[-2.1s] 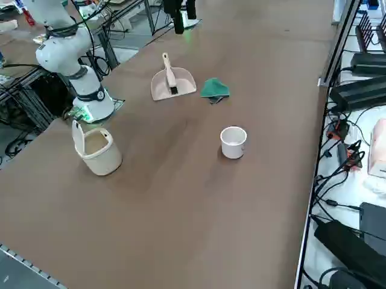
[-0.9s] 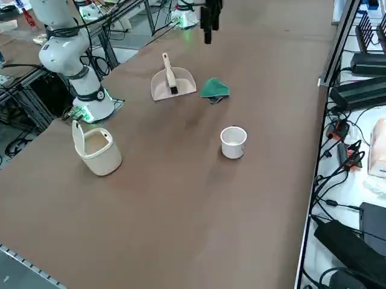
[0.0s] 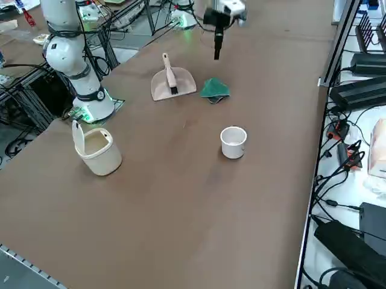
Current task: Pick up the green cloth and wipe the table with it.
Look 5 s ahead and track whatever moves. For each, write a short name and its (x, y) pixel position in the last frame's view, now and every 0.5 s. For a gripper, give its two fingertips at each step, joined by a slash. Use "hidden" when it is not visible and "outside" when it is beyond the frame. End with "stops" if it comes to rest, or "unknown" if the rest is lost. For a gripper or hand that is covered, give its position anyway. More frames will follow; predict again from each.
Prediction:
green cloth: (215, 90) (215, 90) (215, 90) (215, 90) (215, 89) (214, 78) (213, 66) (202, 80) (193, 94) (190, 110) (190, 114)
gripper: (217, 58)/(217, 48) (213, 81)/(214, 70) (212, 89)/(213, 79) (211, 89)/(211, 79) (211, 86)/(211, 83) (213, 80)/(213, 79) (211, 60)/(211, 59) (203, 69)/(203, 68) (191, 87)/(192, 86) (187, 103)/(188, 102) (183, 115)/(184, 114)

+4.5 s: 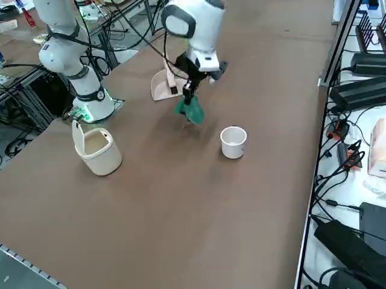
green cloth: (190, 110) (190, 114) (190, 118) (190, 121) (190, 123) (189, 125) (185, 129) (181, 133) (184, 129) (189, 123) (195, 116)
gripper: (187, 103)/(188, 102) (183, 115)/(184, 114) (185, 119)/(186, 118) (196, 103)/(197, 103) (198, 104)/(199, 103) (185, 126)/(186, 125) (173, 136)/(174, 135) (176, 133)/(176, 132) (191, 114)/(192, 113) (201, 101)/(202, 100) (193, 113)/(194, 112)

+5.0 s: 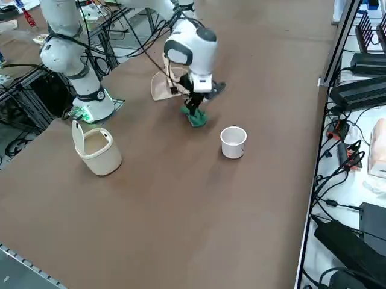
green cloth: (195, 116) (185, 129) (179, 136) (187, 127) (195, 118) (205, 106) (214, 95) (218, 86) (222, 78) (223, 79) (223, 84)
gripper: (193, 113)/(194, 112) (181, 133)/(182, 132) (171, 146)/(172, 144) (176, 141)/(177, 140) (192, 121)/(193, 120) (201, 106)/(202, 105) (213, 89)/(214, 88) (222, 74)/(223, 73) (222, 68)/(222, 67) (221, 76)/(222, 76) (221, 78)/(226, 72)

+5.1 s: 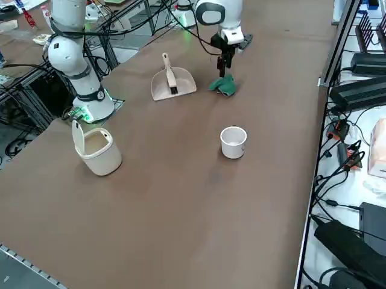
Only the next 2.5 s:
gripper: (222, 77)/(228, 69) (231, 57)/(239, 46) (228, 49)/(241, 38) (220, 42)/(233, 29) (198, 36)/(212, 20) (182, 28)/(197, 12)

